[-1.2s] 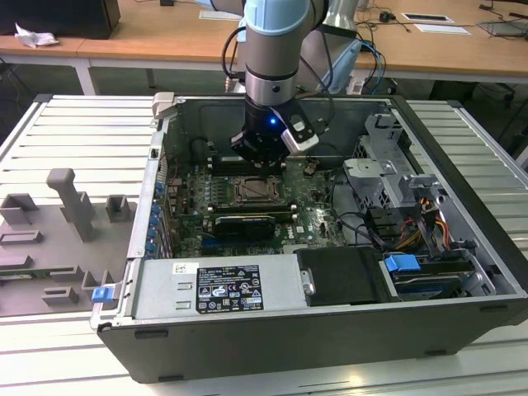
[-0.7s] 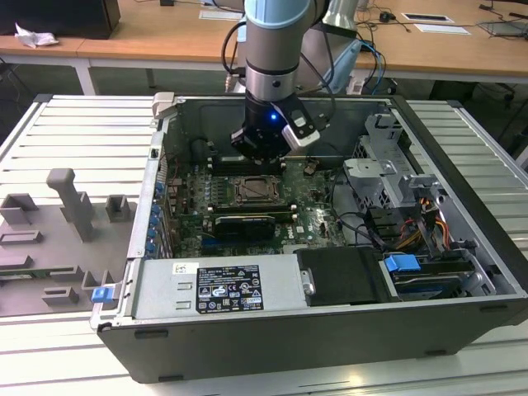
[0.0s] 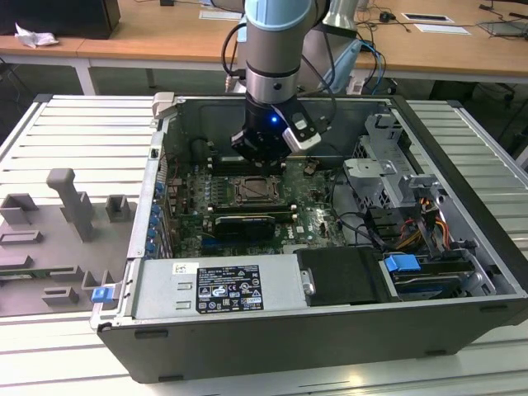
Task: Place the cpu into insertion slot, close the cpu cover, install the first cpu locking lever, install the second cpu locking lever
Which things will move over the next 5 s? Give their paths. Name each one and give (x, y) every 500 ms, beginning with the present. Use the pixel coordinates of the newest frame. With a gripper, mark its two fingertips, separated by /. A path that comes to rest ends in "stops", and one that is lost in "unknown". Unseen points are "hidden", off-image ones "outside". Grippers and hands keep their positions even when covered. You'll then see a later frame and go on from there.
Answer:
gripper: (265, 178)/(264, 178) (265, 181)/(265, 181) (265, 181)/(265, 181) (265, 176)/(265, 176) (266, 176)/(265, 176) (266, 181)/(266, 181) (268, 189)/(267, 190) (269, 198)/(268, 198) (268, 196)/(268, 196) (261, 198)/(261, 198) (251, 201)/(251, 201)

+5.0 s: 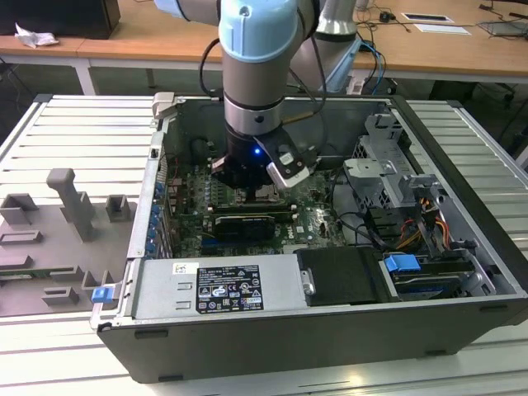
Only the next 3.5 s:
gripper: (251, 201)/(251, 201) (246, 204)/(245, 204) (244, 203)/(243, 203) (241, 204)/(241, 204) (239, 205)/(239, 205) (237, 207)/(237, 207) stops

